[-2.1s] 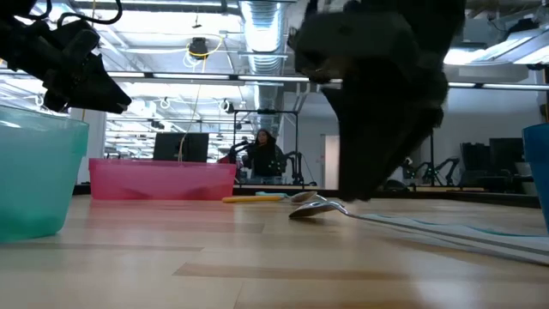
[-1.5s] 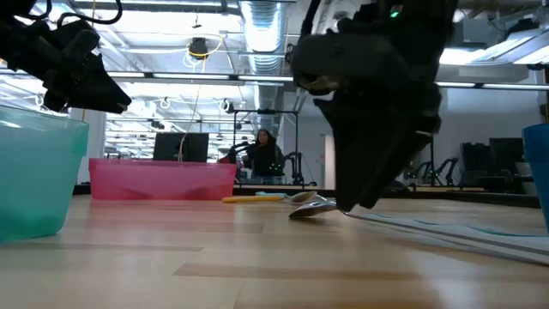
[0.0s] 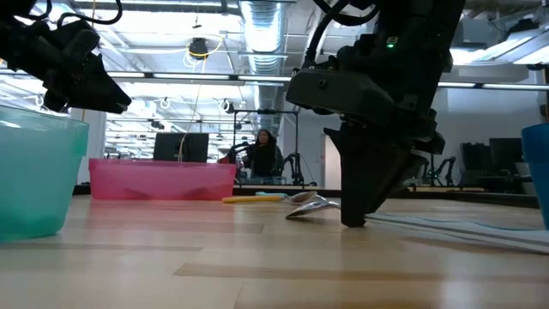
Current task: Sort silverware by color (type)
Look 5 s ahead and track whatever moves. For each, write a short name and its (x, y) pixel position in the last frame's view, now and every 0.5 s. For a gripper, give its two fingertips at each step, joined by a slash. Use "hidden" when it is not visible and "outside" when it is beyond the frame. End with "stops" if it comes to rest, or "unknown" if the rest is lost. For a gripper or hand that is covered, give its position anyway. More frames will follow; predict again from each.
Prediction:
white-handled spoon: (419, 225) (380, 194) (341, 163) (309, 98) (390, 18) hidden hidden hidden hidden hidden hidden
blue plastic tub: (540, 173) (535, 177) (531, 181) stops
robot's right gripper: (347, 236)/(352, 235) (323, 224)/(327, 223) (282, 198)/(285, 198) (255, 95)/(258, 98) (330, 15)/(331, 19) outside outside outside outside outside outside

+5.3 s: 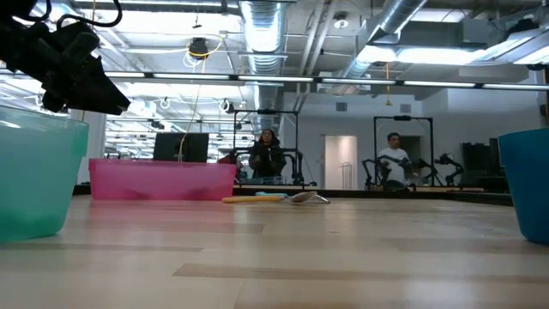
robot's right gripper: outside outside outside outside outside (524, 40)/(502, 59) (315, 74)/(322, 80) (293, 95)/(299, 98) (279, 156)/(285, 154) (291, 173)/(293, 166) (299, 211)/(300, 198)

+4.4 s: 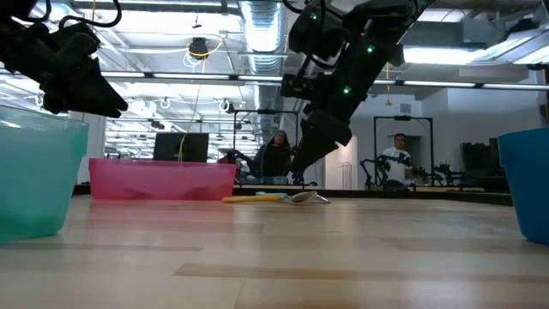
teal-handled spoon: (288, 197) (288, 197) (288, 197) (286, 196) (288, 189) (277, 165) (230, 104) hidden hidden hidden hidden
robot's right gripper: (291, 172)/(293, 166) (297, 210)/(297, 198) (310, 208)/(310, 194) (310, 205)/(311, 199) (312, 202)/(312, 202) (301, 175)/(301, 175) (251, 123)/(252, 124) (194, 26)/(195, 28) outside outside outside

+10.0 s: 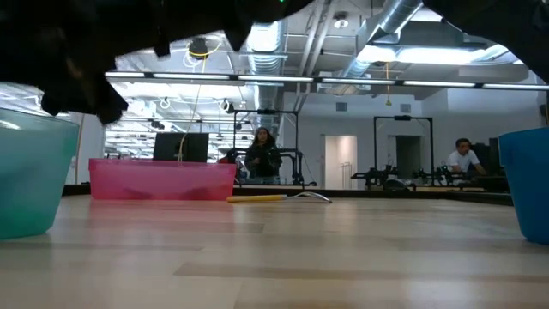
yellow-handled spoon: (280, 197) (280, 197) (280, 197) (280, 197) (280, 197) (280, 197) (280, 197) (282, 197) (285, 197) (280, 185) (276, 172)
robot's left gripper: (121, 115)/(128, 108) (120, 117)/(126, 110) (120, 116)/(127, 109) (120, 117)/(126, 110) (119, 117)/(126, 111) (119, 118)/(126, 111) (117, 127)/(124, 121) (113, 143)/(121, 137) (122, 134)/(129, 127) (130, 107)/(135, 96) (132, 96)/(136, 85)
robot's right gripper: outside (156, 34)/(159, 39) (275, 102)/(274, 103) (299, 145)/(299, 145) (281, 163)/(281, 162) (286, 186)/(287, 179) (295, 202)/(295, 196) (300, 208)/(301, 204) (302, 209)/(302, 208) (299, 209)/(299, 208) (297, 204)/(297, 204)

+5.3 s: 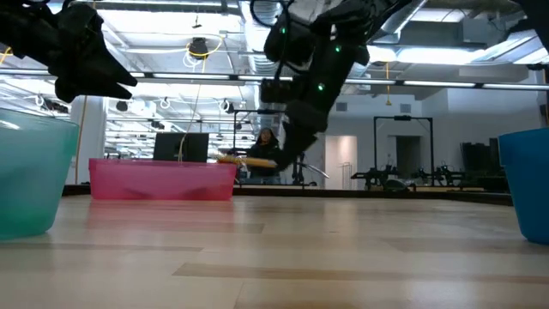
yellow-handled spoon: (273, 165) (228, 107) (210, 54) (202, 31) (187, 48) (180, 76) (183, 99) (185, 119) (185, 123) (188, 129) (188, 138)
robot's left gripper: (132, 96)/(137, 85) (132, 96)/(137, 85) (131, 97)/(136, 87) (131, 97)/(136, 87) (130, 98)/(135, 90) (129, 99)/(135, 91) stops
robot's right gripper: (280, 171)/(281, 171) (227, 119)/(228, 120) (206, 56)/(207, 57) (205, 24)/(206, 26) (186, 51)/(187, 52) (176, 74)/(178, 75) (185, 100)/(187, 100) (185, 126)/(187, 126) (185, 128)/(187, 128) (188, 134)/(190, 135) (187, 144)/(189, 144)

